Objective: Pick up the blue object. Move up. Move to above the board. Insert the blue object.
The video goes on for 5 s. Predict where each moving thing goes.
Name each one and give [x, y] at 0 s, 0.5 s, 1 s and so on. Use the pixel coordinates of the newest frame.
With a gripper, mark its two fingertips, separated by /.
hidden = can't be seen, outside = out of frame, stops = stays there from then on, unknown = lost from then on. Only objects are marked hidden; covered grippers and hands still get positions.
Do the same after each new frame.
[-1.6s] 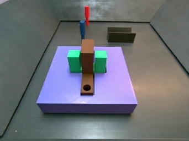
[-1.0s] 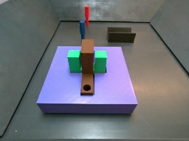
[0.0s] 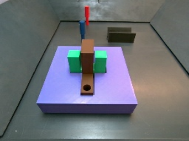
gripper: [98, 2]/[79, 0] [98, 7]/[78, 5] [98, 14]/[78, 13] [98, 19]/[77, 18] [95, 25]/[75, 23] [94, 29]/[75, 27] [89, 30]/[81, 29] [90, 30]/[81, 30] [89, 29]/[81, 29] [89, 29]/[80, 29] [89, 13]/[80, 12]

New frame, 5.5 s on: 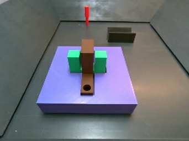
blue peg: hidden hidden hidden [95, 1] [99, 8] [105, 22] [94, 43] [89, 58] [89, 66] [89, 71] [89, 76]
gripper: outside outside outside outside outside [120, 13]/[95, 11] [103, 44]/[82, 42] [99, 59]/[79, 57] [97, 69]/[79, 66] [96, 76]/[80, 73] [96, 79]/[80, 77]

